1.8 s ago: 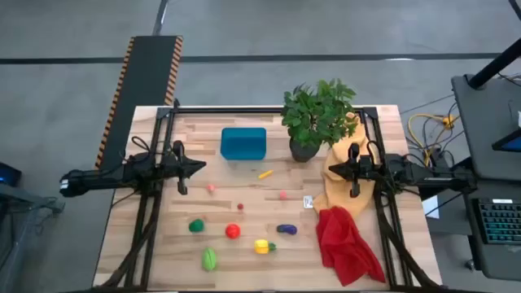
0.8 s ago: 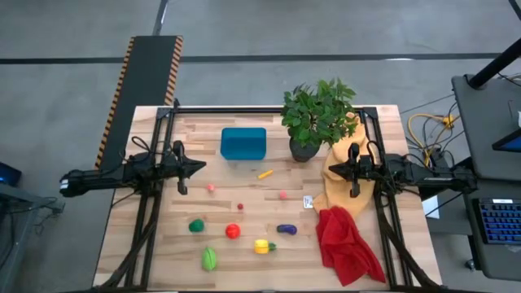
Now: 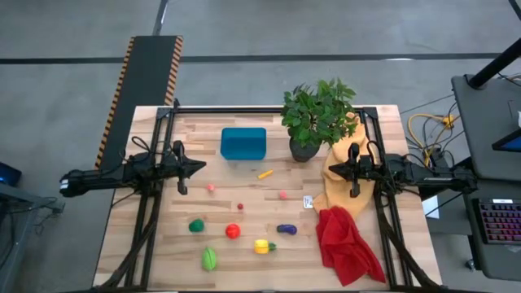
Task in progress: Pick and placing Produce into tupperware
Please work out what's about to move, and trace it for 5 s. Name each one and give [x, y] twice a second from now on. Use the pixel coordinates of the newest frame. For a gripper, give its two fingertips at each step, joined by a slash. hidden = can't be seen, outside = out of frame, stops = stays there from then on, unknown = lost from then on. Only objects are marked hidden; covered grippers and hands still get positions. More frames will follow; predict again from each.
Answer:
robot's left gripper: [205, 164]/[205, 164] [205, 164]/[205, 164] [205, 164]/[205, 164] [205, 164]/[205, 164] [205, 164]/[205, 164] [204, 161]/[204, 161] [201, 153]/[202, 157] [198, 146]/[201, 156] stops
robot's right gripper: [328, 168]/[328, 168] [328, 168]/[328, 168] [328, 168]/[328, 168] [328, 168]/[328, 168] [329, 163]/[329, 163] [333, 159]/[333, 159] [331, 162]/[331, 159] [322, 175]/[321, 164] [317, 194]/[317, 183] [301, 202]/[306, 193] [277, 204]/[285, 194]

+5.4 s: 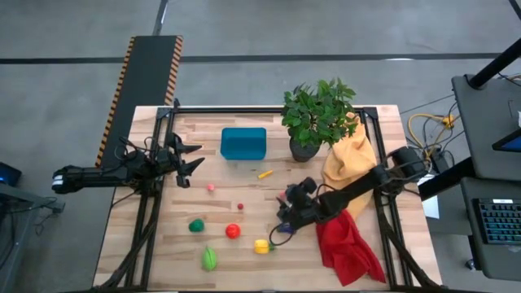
small pink toy fruit: [282, 195] [282, 195] [282, 195] [281, 195] [272, 190] [257, 178] [253, 166] [250, 153] [248, 143] hidden hidden
robot's right gripper: [277, 198]/[286, 187] [279, 199]/[287, 190] [279, 196]/[286, 189] [280, 193]/[283, 190] [269, 193]/[271, 191] [256, 177]/[257, 175] [244, 164]/[245, 163] [242, 150]/[243, 148] [248, 143]/[250, 141] [250, 145]/[254, 141] [246, 148]/[251, 143]

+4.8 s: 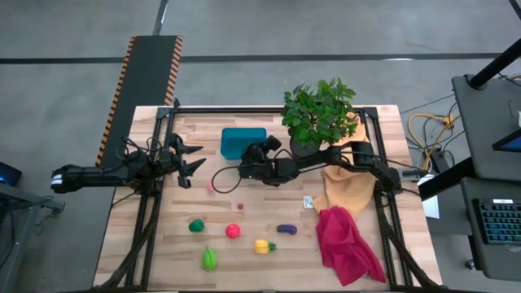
robot's right gripper: [249, 145]/[254, 140] [236, 161]/[240, 155] [245, 187]/[246, 179] [260, 181]/[259, 173] [263, 180]/[262, 172] [264, 181]/[263, 175] [265, 180]/[265, 178] [261, 179]/[261, 178] [250, 170]/[250, 169] [250, 151]/[250, 150] [253, 146]/[253, 145]

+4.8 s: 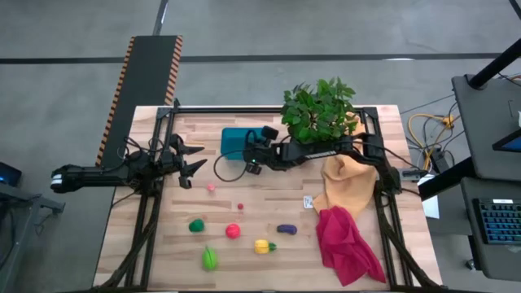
robot's right gripper: [253, 145]/[253, 145] [253, 147]/[254, 145] [244, 160]/[248, 151] [261, 190]/[262, 179] [290, 211]/[292, 196] [290, 232]/[292, 213] [289, 237]/[291, 220] [289, 238]/[290, 220] [289, 235]/[289, 224] [289, 231]/[289, 223] [287, 226]/[287, 218]

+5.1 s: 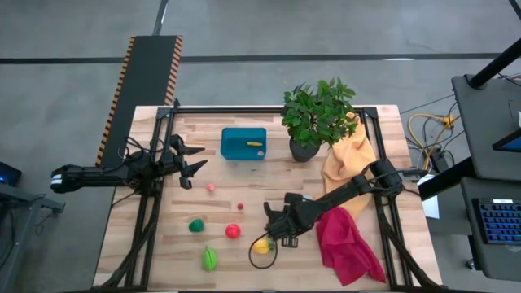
robot's right gripper: [286, 224]/[286, 217] [269, 203]/[271, 196] [256, 175]/[260, 169] [255, 151]/[259, 145] [253, 147]/[258, 142] [252, 150]/[258, 142] [245, 178]/[249, 166] [256, 229]/[257, 211] [261, 251]/[260, 229] [262, 255]/[261, 236] [260, 258]/[259, 239]

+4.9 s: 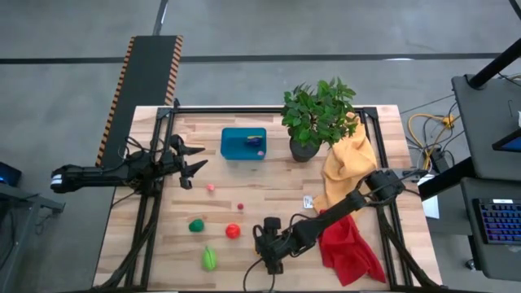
yellow toy bell pepper: [264, 247] hidden hidden hidden hidden hidden hidden hidden hidden hidden [247, 148]
robot's right gripper: [261, 258]/[260, 239] [258, 253]/[258, 236] [258, 248]/[258, 238] [250, 224]/[252, 215] [246, 183]/[249, 175] [248, 152]/[252, 145] [250, 143]/[255, 136] [247, 143]/[253, 134] [245, 147]/[252, 137] [241, 192]/[241, 178] [284, 205]/[283, 193]

